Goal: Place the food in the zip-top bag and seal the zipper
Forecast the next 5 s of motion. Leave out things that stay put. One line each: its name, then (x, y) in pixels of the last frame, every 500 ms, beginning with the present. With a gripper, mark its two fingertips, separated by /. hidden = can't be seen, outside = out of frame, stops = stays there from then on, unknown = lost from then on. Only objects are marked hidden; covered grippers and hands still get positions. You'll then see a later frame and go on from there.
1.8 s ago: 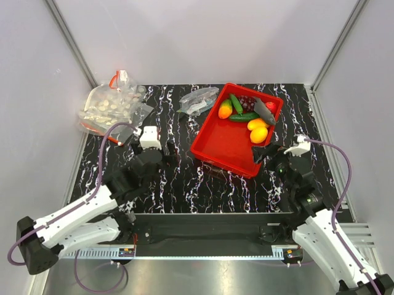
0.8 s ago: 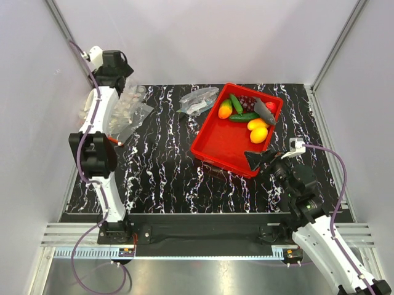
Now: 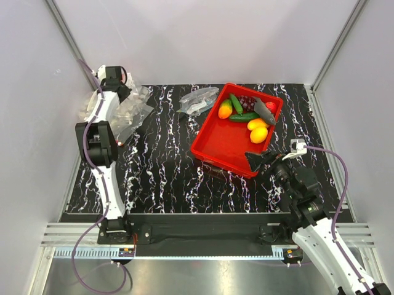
clear zip-top bag with orange zipper: (129, 90) (177, 85) (192, 148) (199, 158) (202, 172) (201, 173) (198, 174) (193, 173) (189, 172) (189, 172) (181, 163)
robot's left gripper: (125, 94)/(125, 94) (167, 99)/(167, 99) (186, 156)/(193, 158) (187, 167)/(208, 177) (183, 165)/(200, 171) (183, 171)/(198, 177) (183, 172)/(197, 177) (174, 165)/(193, 173) (180, 167)/(196, 174) (194, 170)/(198, 172) (188, 163)/(188, 163)
robot's right gripper: (246, 152)/(261, 152) (244, 153)/(260, 152) (239, 154)/(254, 154) (235, 157)/(250, 157) (228, 162)/(238, 160) (219, 179)/(226, 174) (215, 182)/(220, 180) (209, 162)/(209, 162) (206, 160)/(206, 160) (206, 159)/(206, 159) (205, 161)/(210, 160)

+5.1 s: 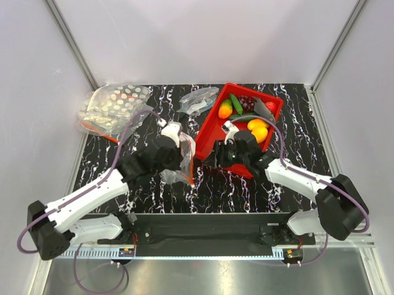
clear zip-top bag with orange zipper: (179, 160) (173, 154) (172, 151) (169, 151) (168, 151) (167, 154) (168, 157) (168, 158) (168, 162) (179, 167) (187, 169)
green and orange mango: (225, 109) (225, 109) (225, 109) (225, 109) (227, 110) (217, 120) (193, 152) (183, 165) (185, 160) (191, 160) (194, 163)
green chili pepper: (236, 104) (236, 104) (236, 104) hidden (231, 101) (226, 105) (224, 107) stops
robot's left gripper: (182, 158)/(182, 158) (176, 150)/(176, 150) (173, 146)/(173, 146) (169, 147)/(169, 147) (167, 147)/(167, 147) (169, 151)/(169, 151) (170, 154)/(170, 154) (170, 155)/(170, 155) (179, 159)/(179, 159) (194, 166)/(194, 166) (194, 162)/(194, 162)
robot's right gripper: (203, 162)/(211, 161) (211, 126)/(226, 127) (224, 111)/(239, 117) (222, 107)/(235, 114) (224, 110)/(232, 115) (214, 122)/(223, 124) (193, 160)/(200, 155) (184, 172)/(193, 166) (181, 164)/(191, 161) (183, 162)/(192, 159) (190, 160)/(203, 155)

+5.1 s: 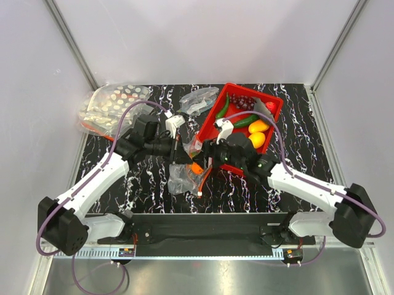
clear zip-top bag with orange zipper: (189, 170) (183, 170) (184, 163) (172, 153) (173, 152) (169, 156) stops
green and orange mango: (195, 163) (193, 165) (189, 159) (174, 156) (173, 158) (168, 161) stops
green chili pepper: (223, 108) (223, 108) (223, 108) (223, 108) (223, 108) (223, 108) (223, 108) (223, 108) (223, 107) (219, 107) (201, 147)
robot's left gripper: (193, 162)/(193, 162) (192, 161)/(192, 161) (186, 159)/(186, 159) (154, 143)/(154, 143) (156, 143)/(156, 143) (159, 151)/(159, 151) stops
robot's right gripper: (194, 158)/(206, 153) (203, 161)/(209, 159) (200, 151)/(200, 151) (195, 148)/(195, 148) (190, 145)/(191, 144) (204, 126)/(216, 126) (225, 119)/(235, 124) (222, 109)/(229, 116) (221, 112)/(223, 115) (220, 111)/(223, 113) (203, 159)/(206, 158)

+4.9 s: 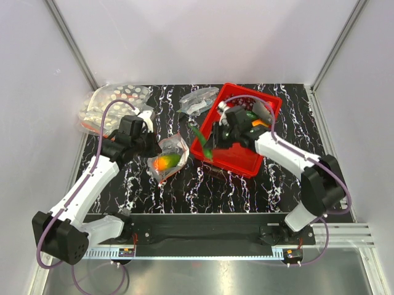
clear zip-top bag with orange zipper: (168, 158) (167, 160) (172, 162) (172, 168) (180, 173) (180, 173) (180, 172) (176, 168) (170, 162) stops
green and orange mango: (167, 162) (166, 163) (170, 165) (170, 170) (179, 176) (179, 175) (179, 175) (175, 174) (170, 169) stops
green chili pepper: (202, 142) (200, 161) (191, 166) (189, 168) (189, 173) (190, 173) (189, 173) (184, 171) (176, 166) (177, 161) (180, 163)
robot's left gripper: (161, 150)/(161, 150) (161, 151)/(161, 151) (166, 154)/(166, 154) (178, 160)/(178, 160) (184, 167)/(184, 167) (183, 166)/(183, 166) (182, 165)/(182, 165) (172, 157)/(172, 157) (158, 153)/(158, 153) (163, 153)/(163, 153) (168, 153)/(168, 153)
robot's right gripper: (206, 147)/(209, 147) (206, 166)/(209, 165) (196, 171)/(200, 170) (191, 169)/(195, 169) (185, 167)/(197, 166) (195, 163)/(201, 163) (201, 174)/(201, 174) (186, 165)/(186, 165) (185, 161)/(190, 160) (214, 135)/(233, 137) (248, 135)/(266, 140)

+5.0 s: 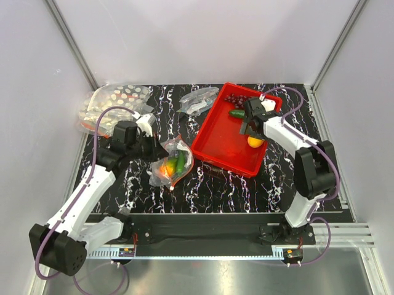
clear zip-top bag with orange zipper: (171, 163) (171, 163) (174, 164) (177, 168) (178, 169) (180, 171) (181, 171) (180, 170) (177, 169) (175, 168) (175, 166)
green and orange mango: (169, 167) (169, 166) (172, 168) (175, 172) (176, 173) (177, 175) (177, 177) (176, 176) (175, 176) (173, 175) (171, 173)
green chili pepper: (180, 163) (180, 165) (183, 166) (186, 171) (187, 173) (190, 174) (191, 174) (189, 172) (186, 171) (183, 170) (181, 169)
yellow lemon: (256, 140) (253, 140) (242, 141) (210, 154) (191, 168) (185, 168) (183, 168) (180, 167) (174, 166) (169, 165) (167, 162)
robot's left gripper: (168, 154)/(168, 154) (169, 154)/(169, 154) (171, 155)/(171, 155) (174, 157)/(174, 157) (177, 157)/(177, 157) (180, 160)/(180, 160) (179, 161)/(179, 161) (173, 158)/(173, 158) (168, 159)/(168, 159) (153, 148)/(153, 148) (169, 156)/(169, 156)
robot's right gripper: (248, 134)/(267, 139) (248, 136)/(261, 141) (237, 133)/(251, 136) (203, 156)/(213, 151) (183, 169)/(193, 165) (185, 158)/(198, 153) (201, 173)/(209, 171) (190, 162)/(190, 162) (197, 163)/(197, 163) (183, 162)/(183, 162) (194, 149)/(206, 147)

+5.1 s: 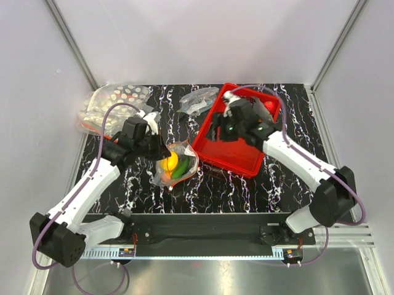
small red fruit: (268, 107) hidden hidden hidden hidden (268, 110) (268, 110) (267, 109) (256, 115) (205, 142) (185, 167)
dark green cucumber: hidden hidden (243, 114) (242, 114) (234, 116) (233, 117) (235, 117) (237, 114) stops
gray toy fish: (263, 111) hidden hidden (261, 113) (250, 120) (246, 122) (246, 128) (248, 126) (249, 126) hidden (248, 126)
oblong yellow-orange fruit: hidden hidden (257, 126) (256, 127) (244, 132) (240, 134) (232, 138) (239, 135) stops
robot's right gripper: (207, 136)/(219, 136) (231, 125)/(249, 130) (249, 114)/(266, 122) (254, 105)/(272, 109) (239, 107)/(255, 109) (255, 106)/(269, 108) (260, 106)/(276, 108) (265, 110)/(275, 111) (257, 104)/(268, 106) (195, 153)/(205, 147) (182, 170)/(190, 162)

